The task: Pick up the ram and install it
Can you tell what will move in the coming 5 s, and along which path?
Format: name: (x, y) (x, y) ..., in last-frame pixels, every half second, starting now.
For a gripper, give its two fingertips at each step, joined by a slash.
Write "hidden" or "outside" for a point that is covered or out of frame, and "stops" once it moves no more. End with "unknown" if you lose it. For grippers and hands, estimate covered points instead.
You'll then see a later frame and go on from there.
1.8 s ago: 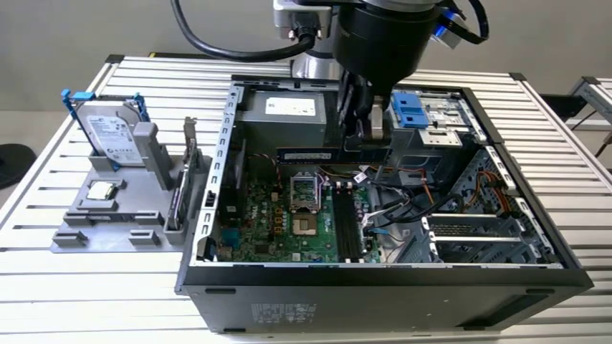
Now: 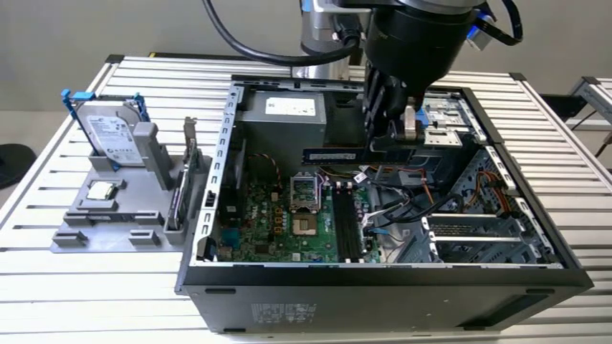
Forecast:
black RAM stick: (358, 156) (364, 156) (370, 156) (376, 156) (382, 156) (388, 156) (394, 156) (397, 156) stops
gripper: (370, 156)/(370, 156) (376, 157)/(376, 157) (382, 157)/(382, 157) (388, 157)/(388, 157) (394, 157)/(394, 157) (399, 157)/(399, 157) (404, 157)/(404, 157) stops

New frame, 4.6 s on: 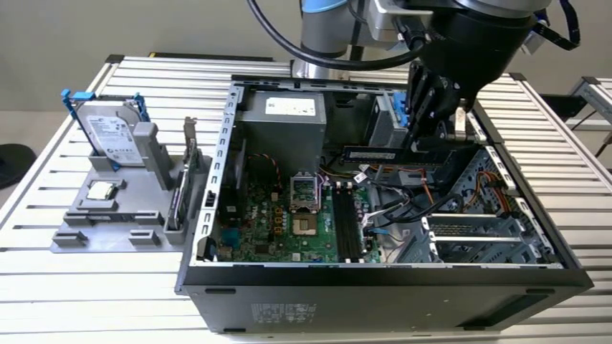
black RAM stick: (399, 154) (398, 152) (397, 150) (396, 147) (395, 145) (394, 142) (393, 139) (392, 137) (392, 134) (391, 131) (390, 129)
gripper: (408, 157)/(408, 157) (407, 156)/(407, 156) (406, 152)/(406, 152) (405, 149)/(405, 149) (404, 146)/(404, 146) (403, 143)/(403, 143) (402, 140)/(402, 140) (401, 138)/(401, 138) (400, 135)/(400, 135) (399, 132)/(399, 132) (398, 130)/(398, 130)

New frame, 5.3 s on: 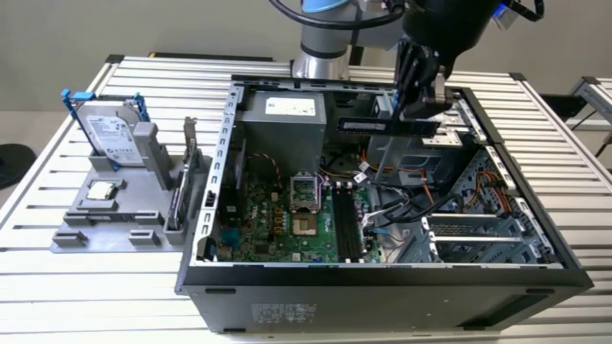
black RAM stick: (389, 127) (388, 124) (387, 121) (386, 118) (385, 116) (384, 113) (383, 111) (382, 109) stops
gripper: (397, 128)/(397, 128) (396, 125)/(396, 125) (395, 122)/(395, 122) (394, 119)/(394, 119) (393, 116)/(393, 116) (392, 114)/(392, 114) (391, 111)/(391, 111) (390, 109)/(390, 109) stops

